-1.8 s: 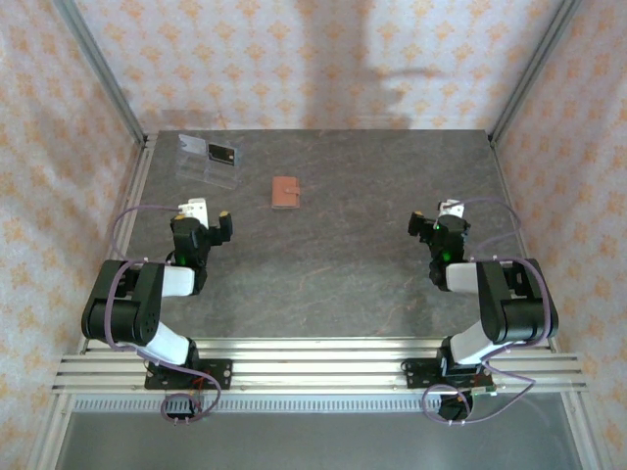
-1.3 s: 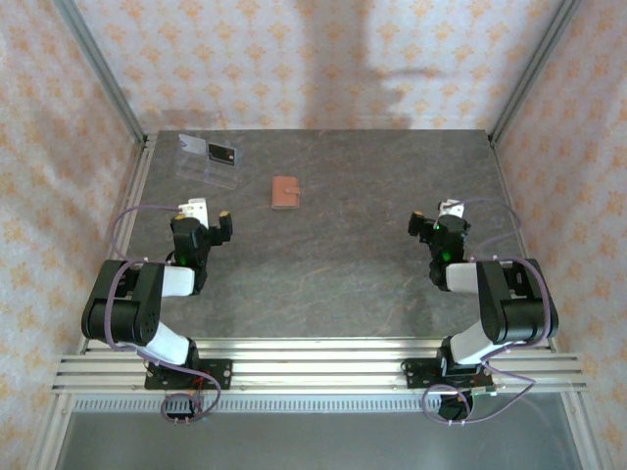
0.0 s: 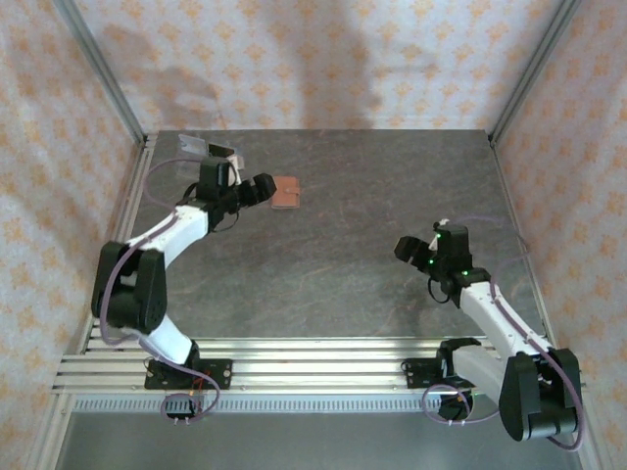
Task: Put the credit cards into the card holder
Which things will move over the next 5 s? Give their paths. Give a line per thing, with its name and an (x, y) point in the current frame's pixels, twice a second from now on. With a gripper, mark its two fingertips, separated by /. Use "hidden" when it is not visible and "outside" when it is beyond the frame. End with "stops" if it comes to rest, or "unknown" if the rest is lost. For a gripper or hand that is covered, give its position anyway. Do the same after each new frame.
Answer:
brown leather card holder: (285, 192) (285, 192) (285, 192) (285, 194) (284, 198) (284, 198) (284, 198) (284, 198) (284, 198) (284, 199) (289, 210)
robot's left gripper: (249, 194)/(272, 185) (261, 206)/(278, 200) (267, 203)/(279, 199) (278, 204)/(279, 203) (277, 219)/(277, 219) (252, 239)/(263, 233) (238, 216)/(255, 207) (249, 205)/(264, 197) (257, 204)/(271, 197) (260, 192)/(274, 185) (259, 194)/(274, 187)
robot's right gripper: (401, 245)/(425, 256) (397, 253)/(419, 263) (398, 252)/(419, 261) (400, 253)/(421, 262) (379, 231)/(399, 237) (321, 208)/(337, 213) (300, 194)/(312, 201) (295, 193)/(306, 201) (294, 200)/(301, 205) (296, 203)/(297, 204) (307, 218)/(307, 218)

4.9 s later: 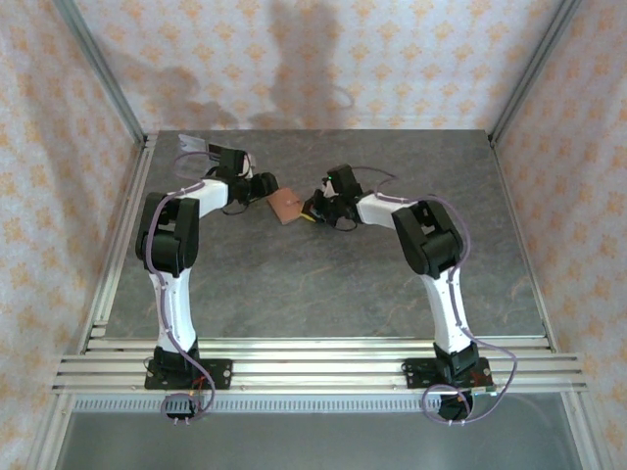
brown leather card holder: (286, 206) (299, 223) (308, 252) (312, 263) stops
robot's left gripper: (260, 193)/(275, 186) (265, 192)/(280, 187) (270, 203)/(283, 198) (257, 194)/(274, 189) (262, 173)/(277, 169) (249, 157)/(269, 154) (238, 162)/(259, 160) (227, 134)/(248, 133) (230, 149)/(250, 149) (232, 145)/(251, 145) (234, 144)/(253, 145)
robot's right gripper: (302, 213)/(302, 213) (315, 228)/(315, 228) (324, 265)/(325, 265) (340, 276)/(353, 280) (344, 274)/(368, 278) (344, 263)/(376, 268) (345, 262)/(377, 267) (341, 259)/(373, 262) (339, 257)/(372, 261) stops

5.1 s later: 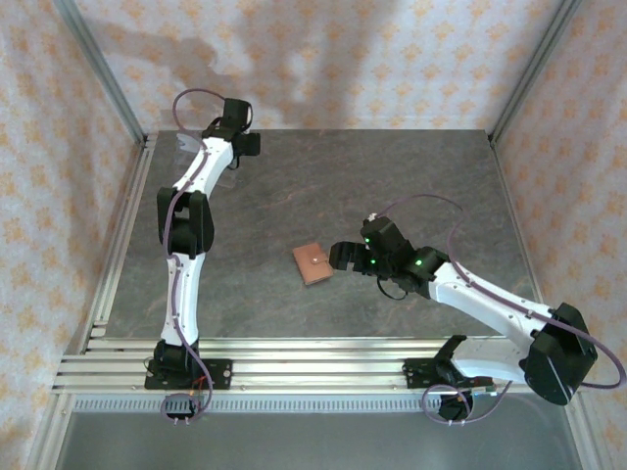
clear acrylic card stand: (209, 163) (217, 164) (244, 179) (272, 195) (285, 208) (286, 211) stops
robot's left gripper: (236, 144)/(252, 145) (244, 147)/(248, 147) (277, 166)/(278, 166) (309, 188)/(310, 189) (325, 203)/(329, 204) (285, 187)/(302, 188) (232, 218)/(250, 212) (217, 204)/(249, 194) (226, 201)/(255, 191) (244, 188)/(269, 179) (258, 194)/(280, 184)
robot's right gripper: (336, 255)/(368, 259) (335, 255)/(368, 259) (336, 255)/(367, 263) (338, 265)/(369, 274) (330, 271)/(355, 278) (317, 276)/(345, 276) (306, 281)/(334, 276) (293, 247)/(325, 241) (302, 236)/(335, 235) (303, 237)/(335, 236) (312, 225)/(344, 225)

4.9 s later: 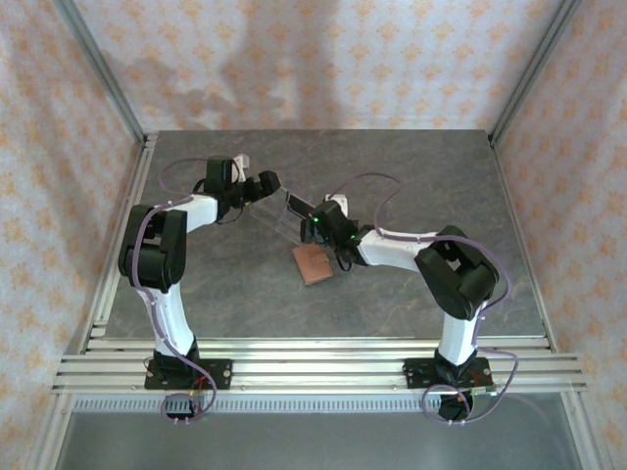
clear acrylic card stand: (284, 211) (307, 219) (312, 221) stops
robot's left gripper: (256, 193)/(278, 182) (274, 212)/(294, 203) (269, 209)/(292, 198) (250, 219)/(277, 210) (245, 248)/(273, 238) (258, 256)/(281, 248) (276, 266)/(293, 262) (290, 265)/(300, 262) (290, 266)/(300, 264) (295, 268)/(302, 266) (302, 266)/(302, 265)
robot's right gripper: (310, 226)/(342, 226) (337, 219)/(369, 222) (336, 224)/(367, 224) (318, 266)/(339, 266) (316, 275)/(331, 277) (318, 279)/(318, 279) (320, 269)/(326, 270) (317, 268)/(320, 270) (315, 273)/(318, 274) (316, 274)/(320, 275) (317, 274)/(324, 276)

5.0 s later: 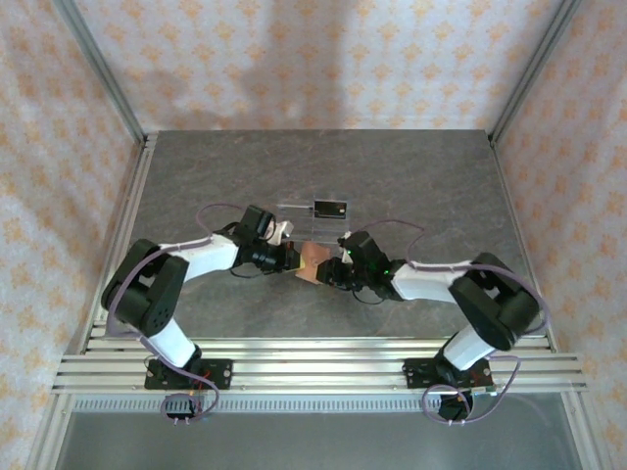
brown leather card holder: (312, 262) (320, 274) (322, 277) (330, 286) (327, 285) (332, 284) (340, 284) (329, 281) (335, 282) (342, 282) (336, 284)
robot's left gripper: (302, 265)/(302, 265) (310, 276)/(310, 276) (313, 278)/(313, 278) (307, 283)/(315, 281) (305, 282)/(320, 278) (305, 275)/(320, 274) (308, 275)/(322, 273) (303, 271)/(317, 268) (306, 270)/(316, 268) (307, 287)/(316, 285) (305, 276)/(314, 274)
robot's right gripper: (317, 274)/(324, 277) (321, 275)/(336, 275) (329, 273)/(329, 273) (360, 284)/(360, 284) (345, 275)/(345, 275) (350, 274)/(350, 274) (356, 272)/(356, 272) (345, 266)/(345, 266) (355, 269)/(355, 269) (369, 266)/(375, 266) (364, 263)/(383, 264)

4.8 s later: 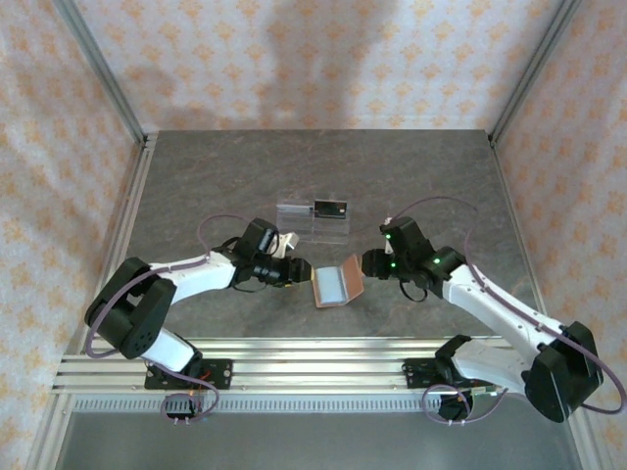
robot's left gripper: (304, 279)/(313, 277) (308, 276)/(317, 274) (321, 274)/(329, 272) (337, 274)/(346, 273) (326, 281)/(337, 281) (318, 288)/(329, 288) (319, 287)/(329, 288) (312, 284)/(320, 283) (311, 283)/(317, 283) (319, 279)/(320, 279) (322, 277)/(323, 277)
robot's right gripper: (366, 263)/(381, 264) (351, 274)/(374, 272) (360, 282)/(383, 282) (352, 284)/(375, 283) (371, 287)/(390, 289) (372, 290)/(384, 291) (338, 279)/(357, 280) (339, 284)/(353, 286) (328, 292)/(352, 290) (334, 290)/(348, 290) (327, 289)/(344, 289)

